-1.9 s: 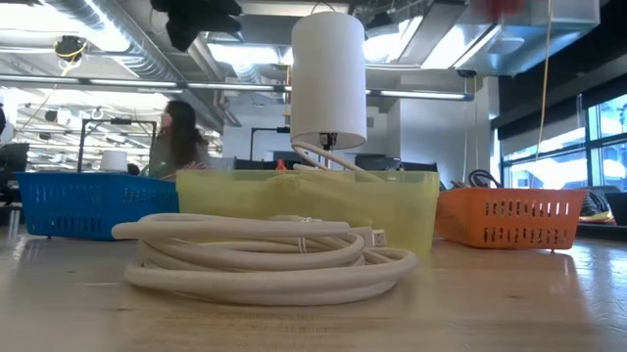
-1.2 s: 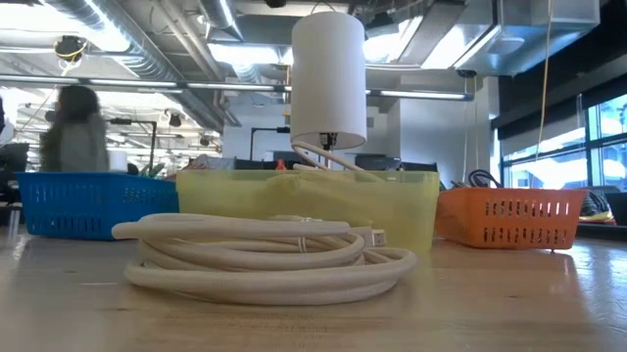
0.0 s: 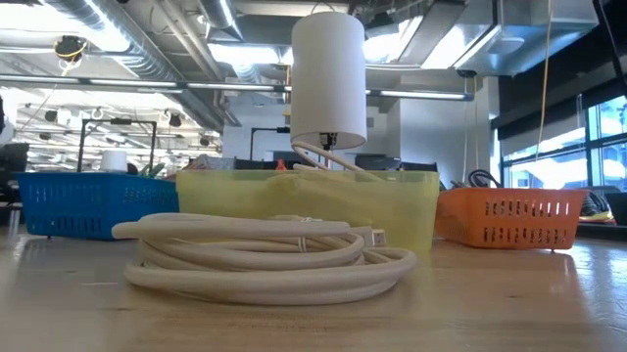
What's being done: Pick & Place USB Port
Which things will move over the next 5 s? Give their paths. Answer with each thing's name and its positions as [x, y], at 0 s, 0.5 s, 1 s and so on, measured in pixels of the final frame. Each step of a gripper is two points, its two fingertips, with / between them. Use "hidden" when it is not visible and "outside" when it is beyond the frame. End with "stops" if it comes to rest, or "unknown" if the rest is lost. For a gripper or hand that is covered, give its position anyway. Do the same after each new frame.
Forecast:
red coiled cable: hidden hidden hidden [155, 125] [144, 160] [149, 170] [156, 171] [156, 171] [156, 171] hidden hidden
blue plastic basket: [101, 205] [101, 205] [101, 205] [101, 205] [84, 205] stops
robot's left gripper: outside outside outside [171, 131]/[173, 130] [153, 170]/[156, 169] [151, 178]/[162, 175] [180, 109]/[197, 92] outside [187, 121]/[121, 64] [218, 242]/[154, 245] [216, 267]/[170, 271]
robot's right gripper: outside outside outside [506, 21]/[503, 24] [506, 25]/[504, 28] [503, 23]/[501, 27] [508, 24]/[506, 28] [511, 25]/[508, 29] [511, 24]/[508, 29] [504, 22]/[502, 26] outside/[463, 3]

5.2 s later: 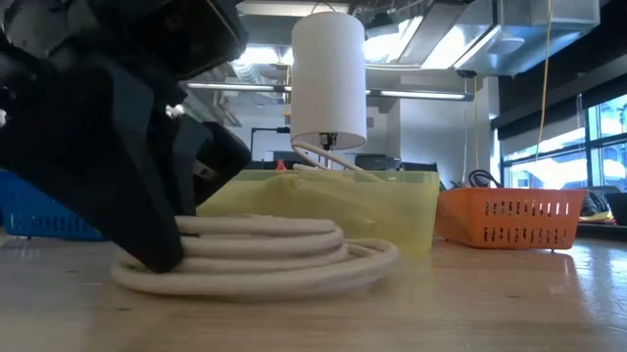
white coiled USB cable: [253, 257] [291, 146] [330, 35] [313, 80] [303, 123] [293, 167] [289, 181] stops
robot's left gripper: [182, 262]/[171, 262] outside outside [296, 56]/[295, 55] [283, 120]/[282, 120] [267, 186]/[267, 186] [279, 192]/[277, 189] [293, 74]/[289, 54] outside outside [123, 21]/[120, 16]
robot's right gripper: outside/[463, 2] [460, 0]/[464, 3] [461, 1]/[465, 3] [464, 3]/[467, 5] [467, 5]/[470, 8] [469, 6]/[471, 9] [469, 6]/[471, 8] [469, 7]/[471, 9] outside outside outside

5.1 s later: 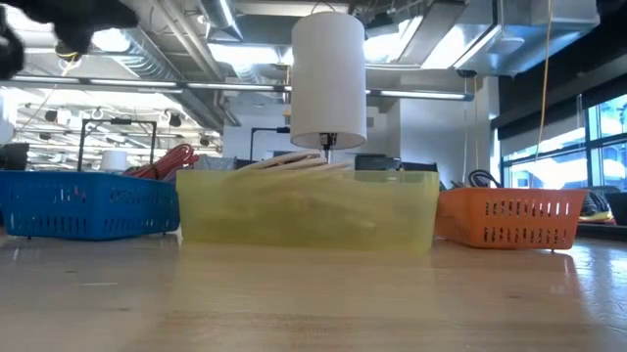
robot's left gripper: [136, 21]/[134, 17] [168, 42]/[168, 42] [178, 64]/[178, 64] [173, 112]/[173, 112] [150, 107]/[150, 107] [150, 119]/[149, 119] [146, 110]/[147, 109] [136, 110]/[136, 109] stops
robot's right gripper: outside [513, 34]/[513, 34] [527, 43]/[527, 43] [511, 62]/[511, 62] [554, 55]/[554, 55] [559, 51]/[559, 51] [577, 29]/[577, 29] [572, 25]/[572, 25] [510, 65]/[510, 65] [470, 97]/[470, 97] [474, 106]/[474, 106]

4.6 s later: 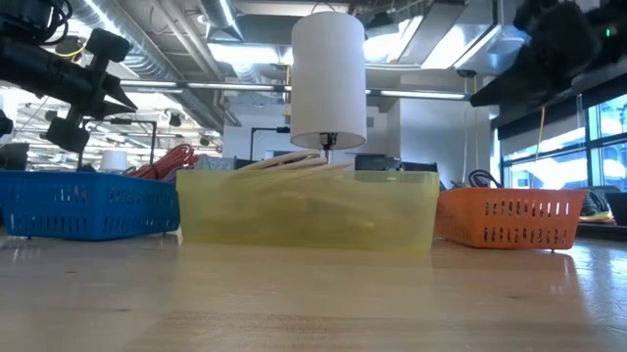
robot's left gripper: [136, 110]/[136, 109] [136, 110]/[136, 109] [136, 110]/[136, 109] [136, 110]/[136, 109] [136, 110]/[136, 109] [167, 101]/[167, 100] [157, 65]/[156, 64] [161, 74]/[160, 74] stops
robot's right gripper: [470, 102]/[470, 102] [474, 100]/[474, 100] [482, 87]/[482, 87] [485, 94]/[484, 95] stops

